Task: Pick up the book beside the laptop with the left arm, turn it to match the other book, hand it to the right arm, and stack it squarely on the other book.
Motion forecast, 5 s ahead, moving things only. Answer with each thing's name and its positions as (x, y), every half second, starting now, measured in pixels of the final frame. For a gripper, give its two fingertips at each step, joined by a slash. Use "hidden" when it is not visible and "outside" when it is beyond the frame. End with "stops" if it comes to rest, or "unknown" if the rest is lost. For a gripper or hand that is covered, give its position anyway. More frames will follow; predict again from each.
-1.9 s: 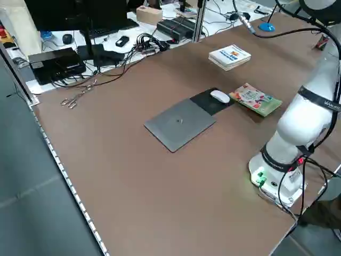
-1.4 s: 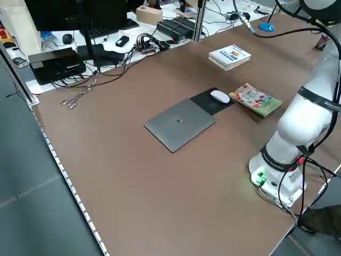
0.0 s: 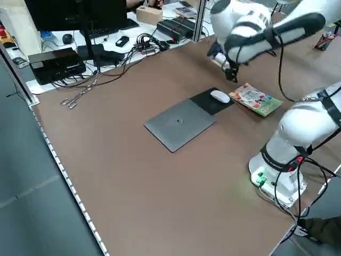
green book with colorful illustrated cover: (255, 100) (255, 100) (255, 100) (255, 100) (255, 100) (255, 99) (255, 98) (251, 90) (247, 80) (239, 62) (231, 51)
robot's left gripper: (245, 65)/(235, 81) (246, 79)/(238, 95) (252, 91)/(245, 106) (256, 99)/(248, 113) (256, 100)/(250, 114) (257, 98)/(252, 111) (256, 102)/(253, 109) (253, 99)/(251, 102) (246, 84)/(244, 86) (241, 65)/(239, 67) (233, 48)/(231, 51)

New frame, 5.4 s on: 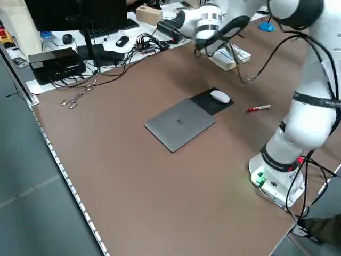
green book with colorful illustrated cover: (224, 43) hidden hidden hidden hidden hidden (226, 53) (228, 55) (229, 56) (229, 54) (230, 53)
robot's left gripper: (226, 42)/(224, 45) (216, 34)/(214, 36) (216, 34)/(214, 36) (220, 36)/(218, 37) (225, 39)/(223, 41) (227, 43)/(225, 44) (227, 46)/(225, 47) (227, 51)/(225, 52) (223, 49)/(222, 50) (221, 44)/(219, 45) (220, 44)/(218, 45)
robot's right gripper: outside outside outside outside outside outside outside outside outside outside (271, 2)/(271, 2)

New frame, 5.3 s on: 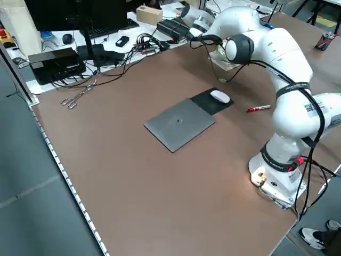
robot's left gripper: (221, 44)/(218, 45) (223, 46)/(219, 47) (224, 47)/(218, 48) (228, 48)/(217, 49) (224, 41)/(213, 43) (216, 27)/(205, 31) (203, 21)/(192, 24) (205, 4)/(192, 7) outside outside (208, 4)/(192, 9)
robot's right gripper: (271, 3)/(271, 3) (270, 4)/(270, 4) (270, 5)/(269, 5) (267, 7)/(267, 7) (259, 10)/(259, 10) (240, 25)/(240, 25) (231, 39)/(231, 38) (226, 50)/(225, 50) (224, 55)/(223, 54) (222, 56)/(221, 55) (220, 53)/(220, 52)

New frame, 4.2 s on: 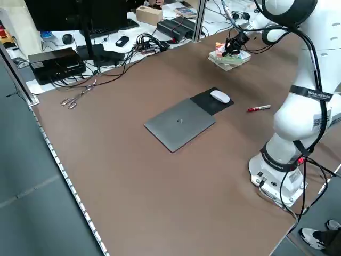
robot's left gripper: outside outside (211, 6)/(195, 11) (211, 7)/(196, 11) (209, 8)/(194, 12) (207, 8)/(192, 12) (207, 8)/(192, 12) (207, 8)/(192, 12) (210, 6)/(194, 10) stops
robot's right gripper: (223, 56)/(222, 55) (221, 55)/(220, 54) (220, 51)/(220, 51) (220, 49)/(220, 49) (222, 46)/(222, 46) (224, 35)/(224, 35) (228, 39)/(228, 39) (230, 44)/(230, 44) (232, 47)/(232, 47) stops

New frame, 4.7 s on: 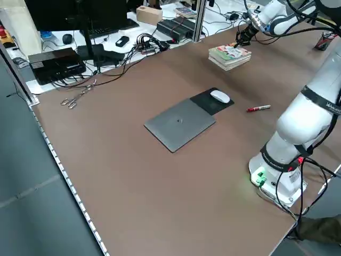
robot's right gripper: (234, 47)/(234, 47) (233, 49)/(233, 49) (234, 49)/(234, 49) (234, 48)/(234, 48) (234, 48)/(234, 48) (229, 41)/(229, 41) (223, 47)/(223, 47) (222, 52)/(222, 52) (222, 54)/(222, 54) stops

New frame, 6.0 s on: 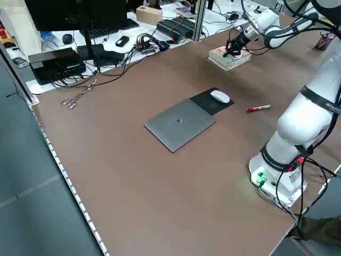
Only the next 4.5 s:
robot's right gripper: (224, 56)/(224, 56) (224, 56)/(224, 56) (224, 56)/(224, 56) (227, 39)/(227, 39) (238, 24)/(236, 22) (254, 13)/(244, 8) outside outside outside outside

